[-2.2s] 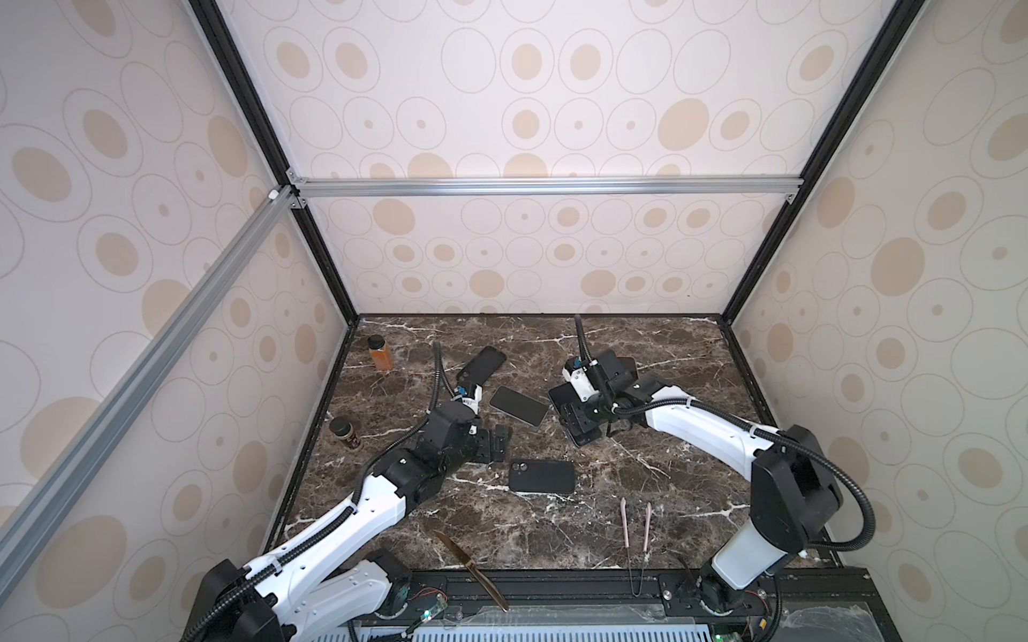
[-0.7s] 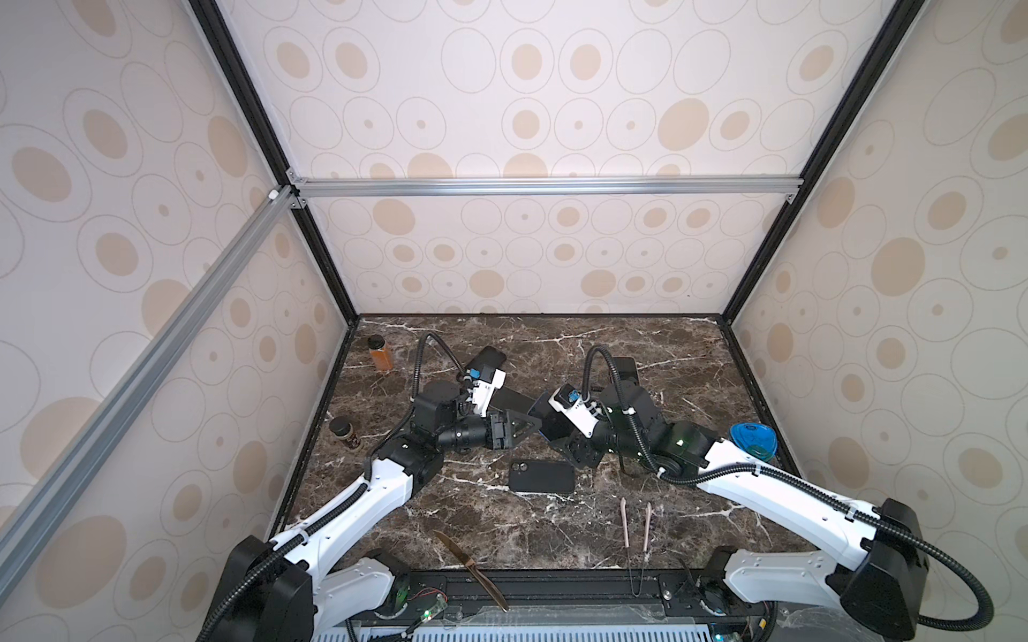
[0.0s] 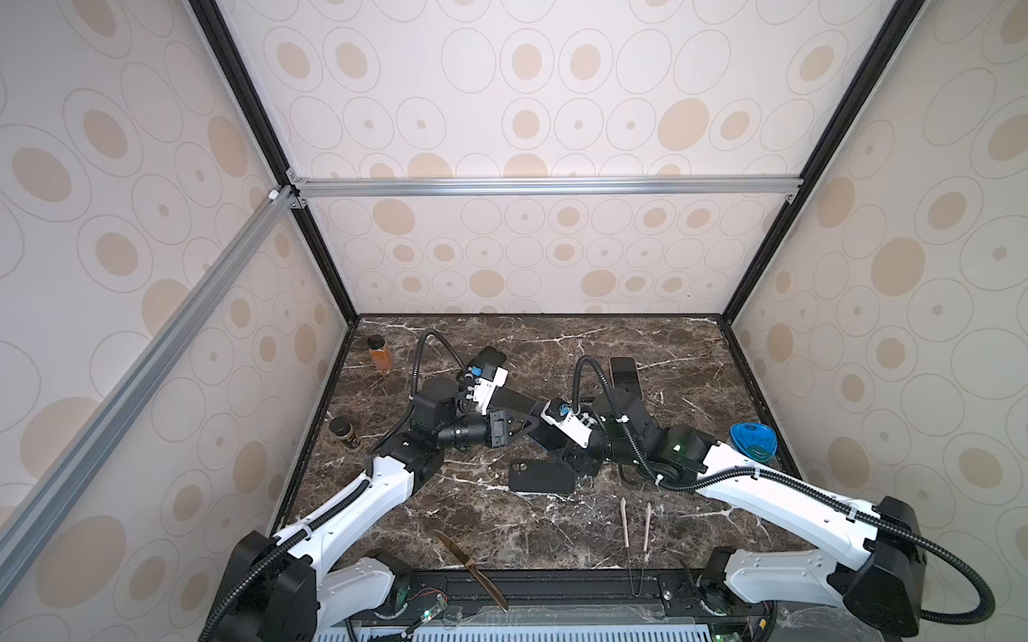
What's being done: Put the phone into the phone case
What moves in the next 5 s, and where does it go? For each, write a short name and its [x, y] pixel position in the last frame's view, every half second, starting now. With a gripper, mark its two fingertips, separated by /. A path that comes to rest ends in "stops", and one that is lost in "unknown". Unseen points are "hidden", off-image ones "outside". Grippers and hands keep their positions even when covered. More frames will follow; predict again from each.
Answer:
black smartphone: [551, 427] [551, 427] [551, 427] [546, 414] [540, 400] stops
left gripper: [537, 419]/[525, 433] [532, 417]/[525, 427] [529, 416]/[524, 424] [518, 411]/[515, 419] [512, 400]/[510, 408] [507, 392]/[506, 400] [506, 389]/[504, 397] [506, 387]/[504, 395] [505, 387]/[504, 395] [506, 389]/[505, 397] [507, 395]/[505, 404]
right gripper: [561, 448]/[564, 457] [561, 446]/[564, 456] [565, 449]/[568, 460] [579, 418]/[581, 431] [577, 400]/[577, 413] [574, 390]/[574, 401] [571, 388]/[571, 397] [568, 388]/[568, 396] stops

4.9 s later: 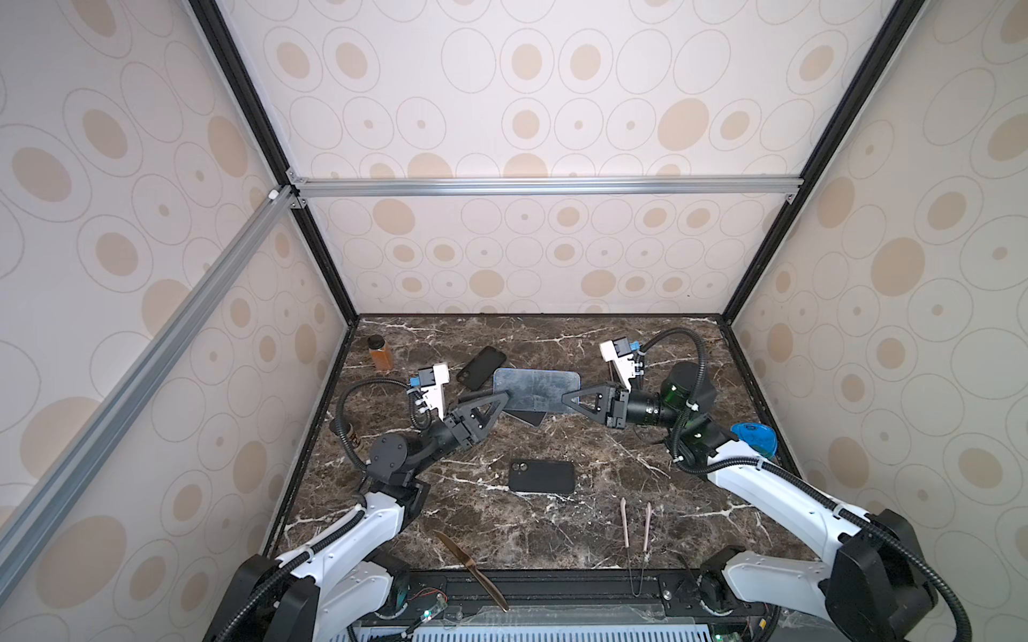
black smartphone: [537, 390] [551, 402] [562, 420] [563, 444] [562, 462] [562, 464] [560, 465] [557, 465] [554, 465] stops
left gripper: [508, 392]/[506, 400] [505, 408]/[503, 419] [501, 430]/[499, 445] [499, 454]/[496, 470] [502, 461]/[499, 477] [508, 471]/[505, 485] [515, 470]/[511, 484] [520, 469]/[516, 482] stops
right gripper: [562, 393]/[562, 401] [576, 405]/[576, 413] [586, 421]/[586, 429] [585, 440]/[585, 448] [586, 457]/[588, 465] [586, 459]/[588, 467] [584, 460]/[586, 468] [581, 460]/[583, 468] [577, 459]/[579, 467] stops

